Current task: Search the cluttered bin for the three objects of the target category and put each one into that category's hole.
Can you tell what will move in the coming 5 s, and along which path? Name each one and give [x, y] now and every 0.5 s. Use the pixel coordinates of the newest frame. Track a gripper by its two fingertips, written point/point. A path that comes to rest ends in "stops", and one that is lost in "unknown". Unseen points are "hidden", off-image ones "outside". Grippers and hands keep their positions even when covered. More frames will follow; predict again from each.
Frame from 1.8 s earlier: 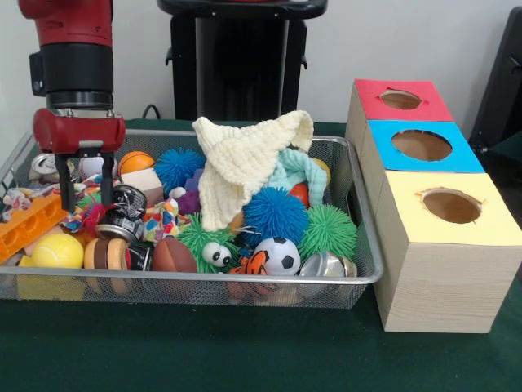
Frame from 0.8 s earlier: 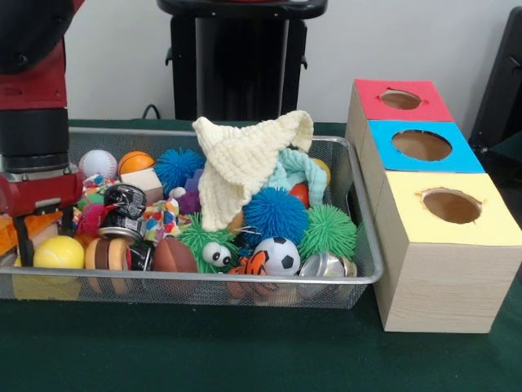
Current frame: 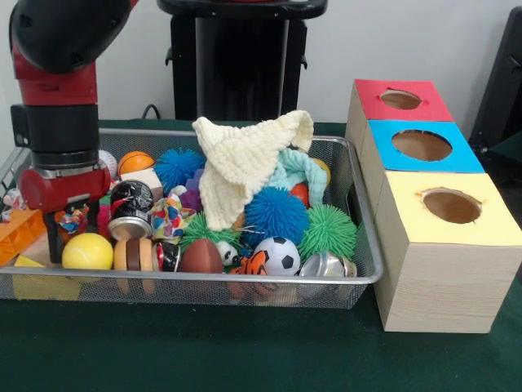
yellow tennis ball: [87, 256] [104, 250] [113, 240] [88, 255] [90, 264] [95, 270] stops
crushed black can: [130, 211] [136, 209] [137, 202] [136, 199] [131, 195] [126, 191] stops
toy hamburger: [135, 265] [150, 265] [152, 264] [144, 266] stops
brown toy football: [201, 265] [215, 266] [219, 266] [214, 266] stops
gripper: [84, 253]/[59, 262] [99, 244]/[74, 254] [110, 225]/[84, 233] [126, 206]/[101, 212] [145, 197]/[119, 202] [156, 196]/[130, 201] [196, 175]/[173, 182] [205, 166]/[181, 174] [201, 166]/[180, 178] [226, 142]/[208, 159] [224, 151]/[206, 168]

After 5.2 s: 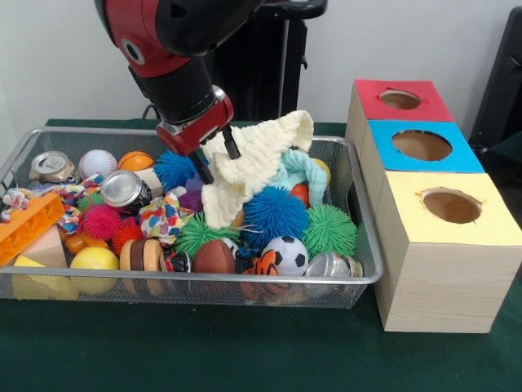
cream knitted cloth: [245, 161] [246, 162] [246, 162] [246, 163] [246, 162] [238, 161] [210, 160] [169, 152] [130, 143] [96, 146] [93, 149]
mint knitted cloth: [294, 172] [295, 171] [295, 171] [295, 171] [295, 171] [288, 170] [266, 168] [231, 163] [189, 158] [161, 158] [158, 158]
crushed black can: [126, 191] [126, 191] [126, 191] [126, 191] [126, 191] [126, 191] [126, 191] [121, 192] [110, 193] [102, 198] [103, 199]
gripper: [231, 164]/[212, 181] [230, 173]/[211, 190] [226, 178]/[214, 189] [221, 184]/[221, 184] [219, 182]/[219, 182] [205, 177]/[205, 177] [165, 165]/[165, 165] [115, 142]/[115, 142] [81, 134]/[81, 134] [54, 145]/[54, 145] [55, 151]/[55, 151]

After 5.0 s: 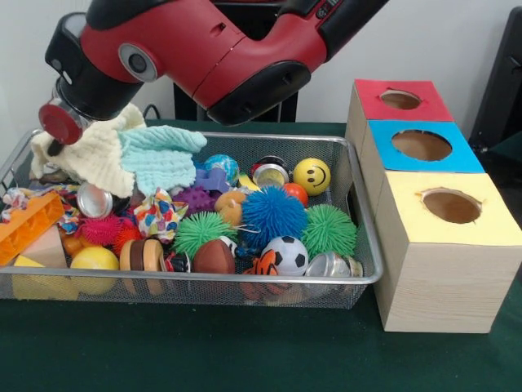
cream knitted cloth: [93, 149] [99, 154] [104, 156] [106, 156] stops
crushed black can: [103, 199] [108, 200] [113, 200] stops
gripper: [55, 151]/[55, 151] [68, 157]/[68, 157] [85, 159]/[81, 164] [87, 152]/[72, 169] [97, 158]/[79, 172] [79, 143]/[52, 153] [97, 156]/[67, 166] [140, 173]/[109, 184] [158, 175]/[126, 186] [163, 180]/[133, 192] [187, 194]/[159, 208]

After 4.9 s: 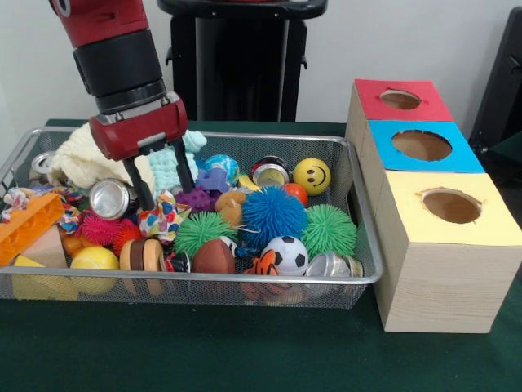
gripper: [178, 192]/[149, 205] [210, 191]/[184, 208] [212, 182]/[189, 200] [210, 183]/[189, 201] [210, 184]/[189, 202] [210, 184]/[189, 202] [210, 184]/[189, 202] [211, 181]/[190, 199] [212, 160]/[193, 180] [207, 156]/[188, 176] [222, 159]/[202, 180]

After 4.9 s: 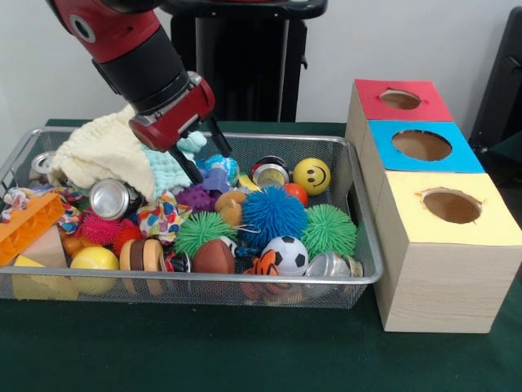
small tan plush animal: [234, 210] [234, 210] [234, 209] [234, 208] [231, 208] [227, 207] [227, 207] [231, 207] [232, 206] [233, 204] [233, 199]
purple toy block: [207, 182] [209, 182] [211, 182] [212, 181] [211, 181] [211, 182] [210, 183] [215, 182] stops
gripper: [220, 159]/[200, 179] [227, 164]/[207, 184] [235, 174]/[218, 194] [240, 178]/[223, 198] [239, 179]/[222, 199] [234, 186]/[217, 205] [232, 189]/[215, 208] [243, 190]/[226, 209] [253, 187]/[237, 207] [256, 189]/[244, 204] [250, 196]/[250, 196]

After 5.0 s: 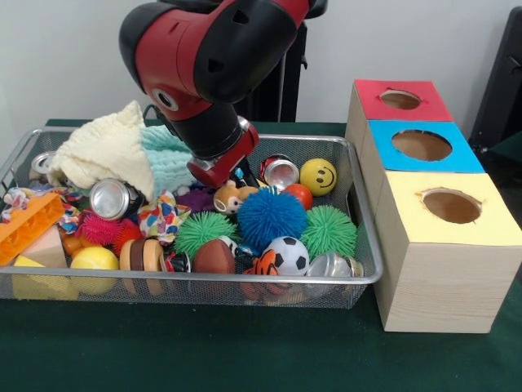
small tan plush animal: [233, 199] [229, 201] [210, 195] [221, 201] [225, 203] stops
purple toy block: [217, 181] [210, 180] [189, 173] [184, 172] stops
gripper: [250, 196]/[250, 196] [240, 190]/[240, 190] [210, 175]/[210, 175] [184, 154]/[184, 154] [167, 141]/[167, 141] [181, 155]/[181, 155] [190, 173]/[190, 173] [194, 174]/[194, 174] [211, 166]/[191, 186] [225, 173]/[204, 192] [239, 184]/[218, 202]

